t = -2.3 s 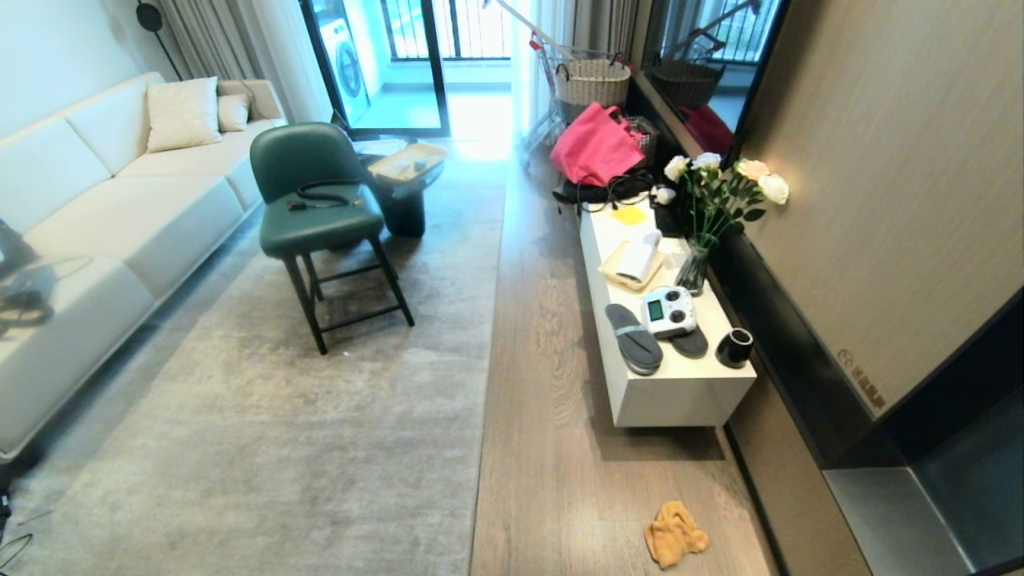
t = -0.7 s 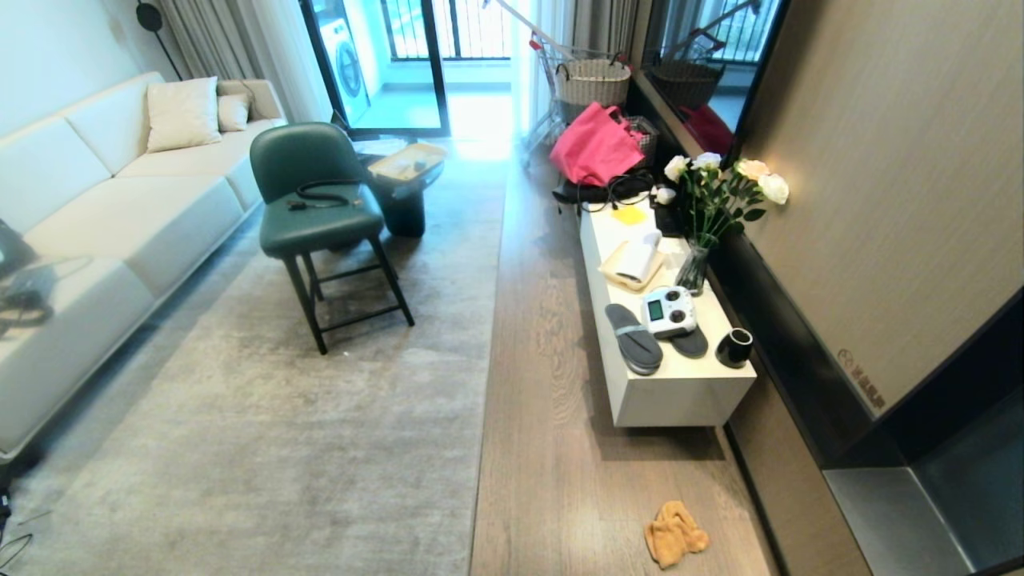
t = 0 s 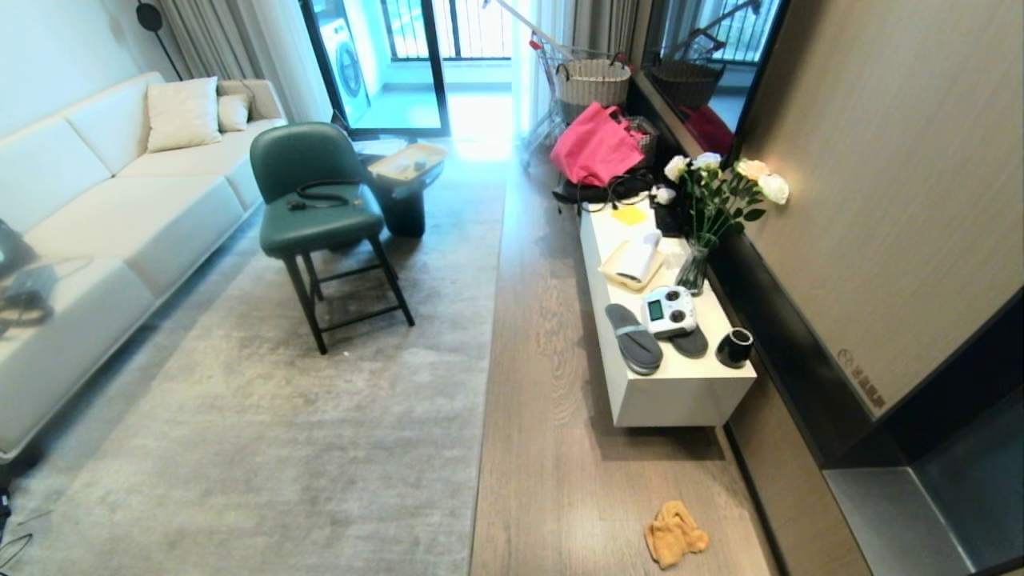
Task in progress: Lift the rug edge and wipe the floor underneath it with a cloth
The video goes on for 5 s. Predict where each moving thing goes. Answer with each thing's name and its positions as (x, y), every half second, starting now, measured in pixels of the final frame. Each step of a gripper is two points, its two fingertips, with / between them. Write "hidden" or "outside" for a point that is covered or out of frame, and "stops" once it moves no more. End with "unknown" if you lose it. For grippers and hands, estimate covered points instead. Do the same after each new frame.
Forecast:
orange cloth: (675, 533) (676, 532) (678, 530) (681, 527) (683, 522) (688, 517) (695, 508) (703, 498) (712, 487) (719, 478) (719, 478)

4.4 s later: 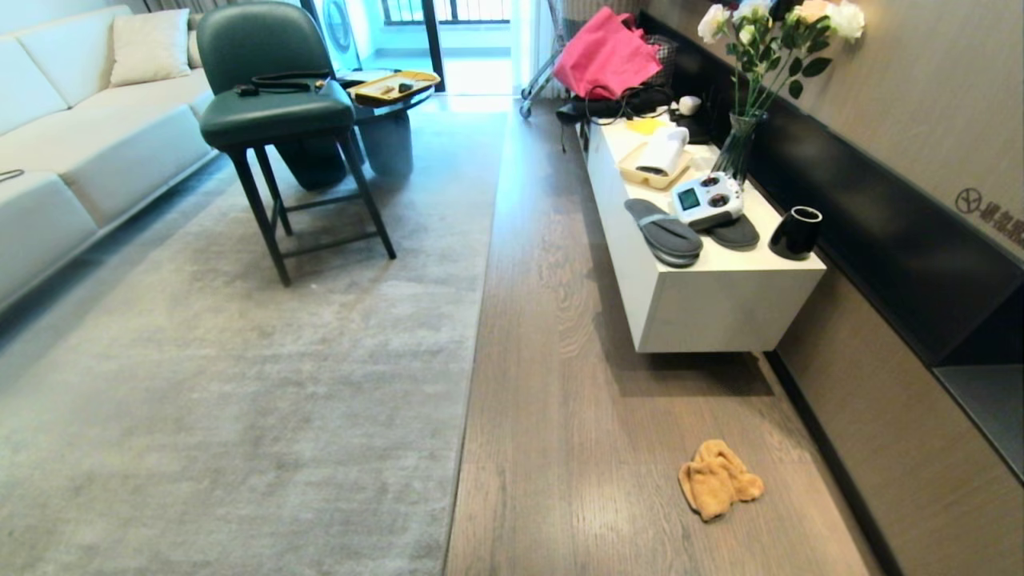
orange cloth: (718, 478) (719, 478) (720, 477) (720, 477) (721, 474) (723, 459) (726, 435) (732, 412) (740, 391) (749, 371) (761, 350)

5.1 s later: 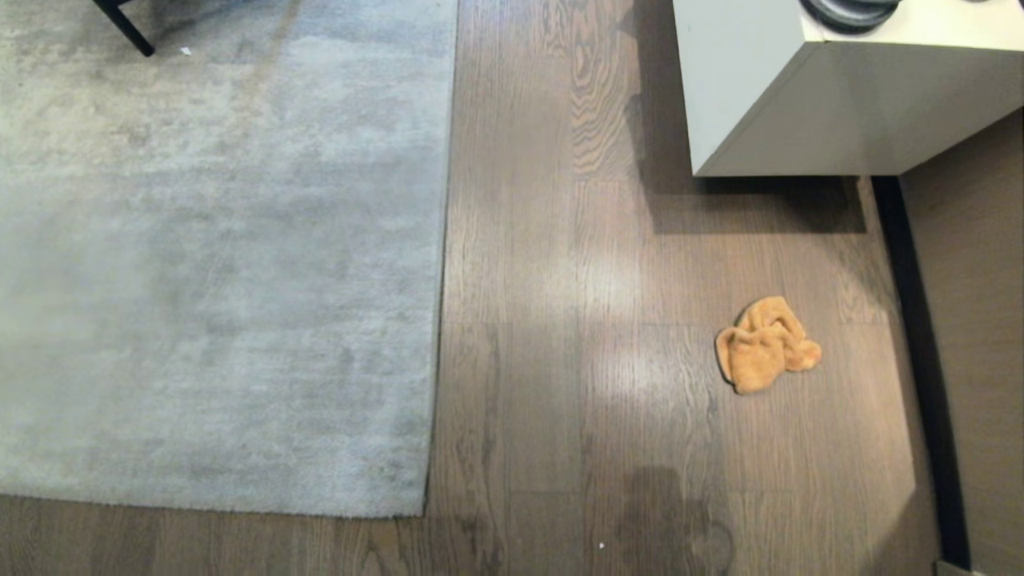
orange cloth: (765, 344) (783, 325) (802, 306) (827, 286) (859, 265) (878, 255) stops

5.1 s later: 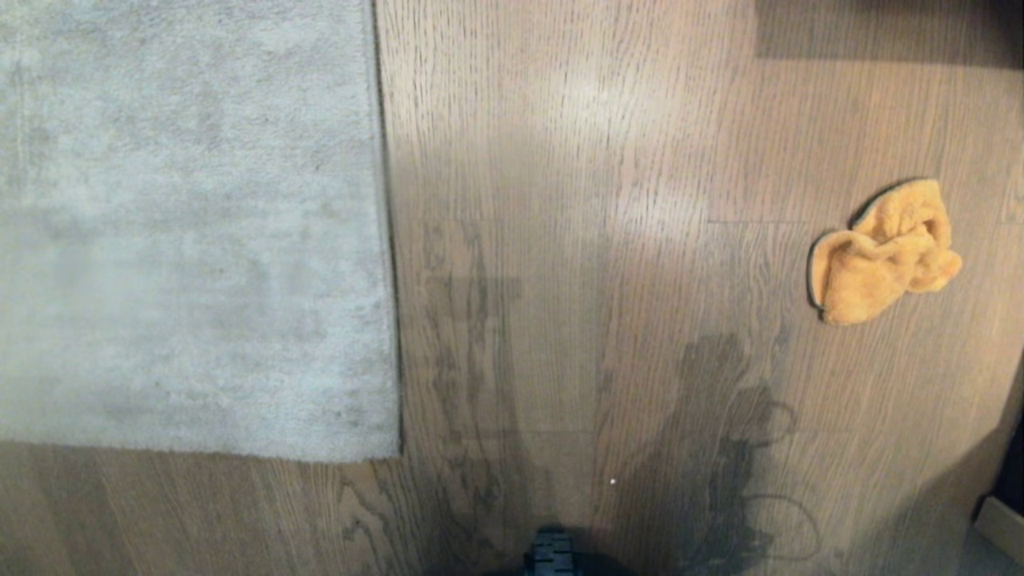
robot's right gripper: outside outside (961, 490)/(963, 489) (932, 356)/(945, 353) (923, 325)/(986, 317) (919, 274)/(998, 279) (896, 250)/(973, 267) (875, 243)/(947, 262) (861, 241)/(930, 259) (863, 239)/(915, 252) (857, 243)/(886, 250)

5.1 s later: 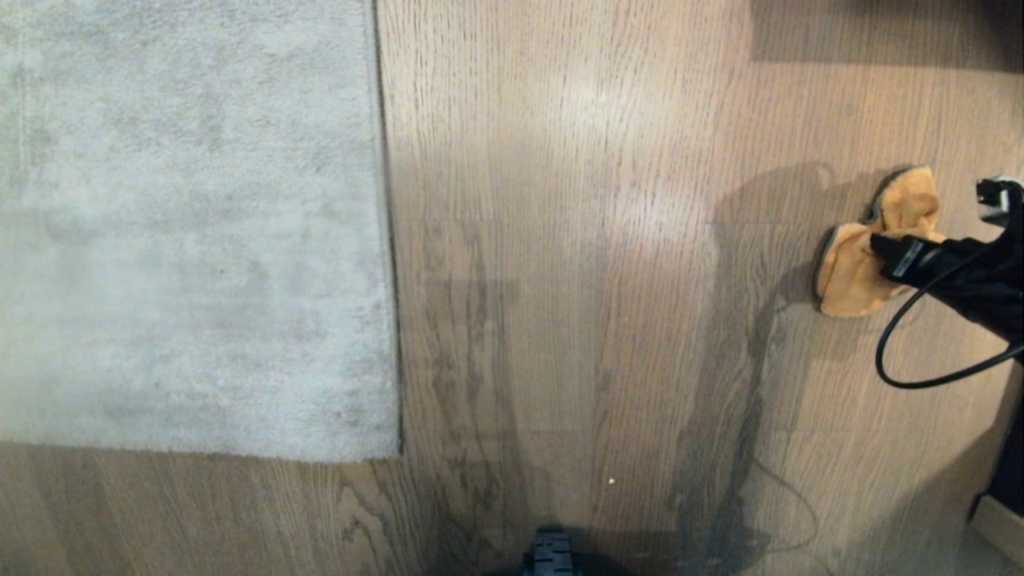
orange cloth: (883, 245) (871, 249) (879, 239) (891, 235) (911, 246) (932, 286) (953, 349) (967, 420) (981, 492) (992, 543) (997, 552)
robot's right gripper: (856, 243)/(885, 250) (872, 244)/(885, 247) (894, 229)/(907, 232) (911, 227)/(924, 230) (936, 239)/(951, 241) (953, 285)/(969, 284) outside outside outside outside outside

